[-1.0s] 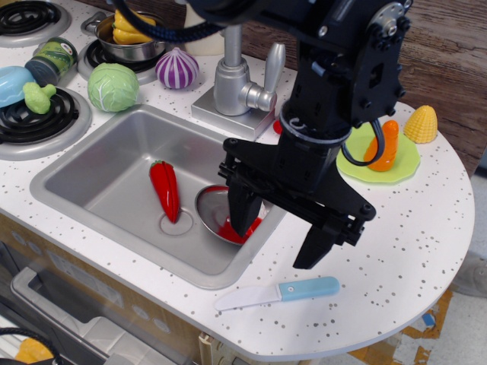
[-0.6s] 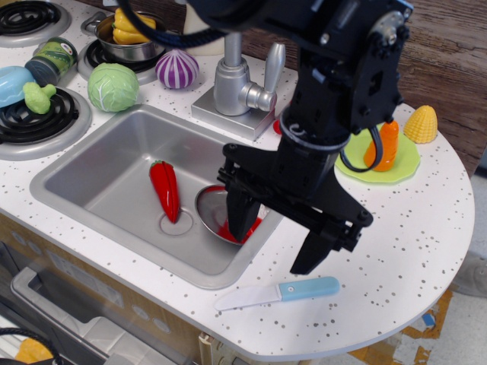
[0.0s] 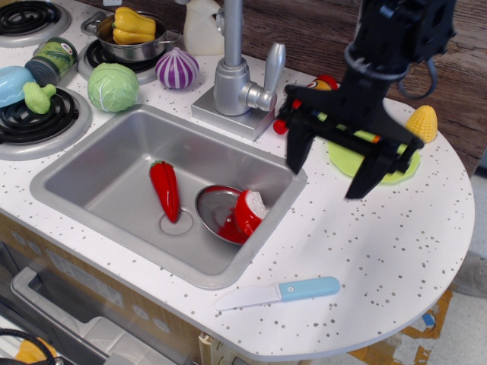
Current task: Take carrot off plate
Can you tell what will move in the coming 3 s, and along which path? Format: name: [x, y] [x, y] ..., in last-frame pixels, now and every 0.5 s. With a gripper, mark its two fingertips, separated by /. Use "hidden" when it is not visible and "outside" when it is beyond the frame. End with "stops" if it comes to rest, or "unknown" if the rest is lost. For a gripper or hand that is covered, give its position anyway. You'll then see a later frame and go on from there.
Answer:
orange toy carrot: [382, 148] [382, 148] [382, 148] [380, 146] [377, 144] [373, 172] [368, 199]
black robot gripper: [293, 171]/[353, 197] [332, 146]/[385, 167] [352, 133]/[399, 152] [360, 124]/[396, 139] [368, 125]/[390, 135] [364, 151]/[388, 161] [361, 177]/[387, 187]

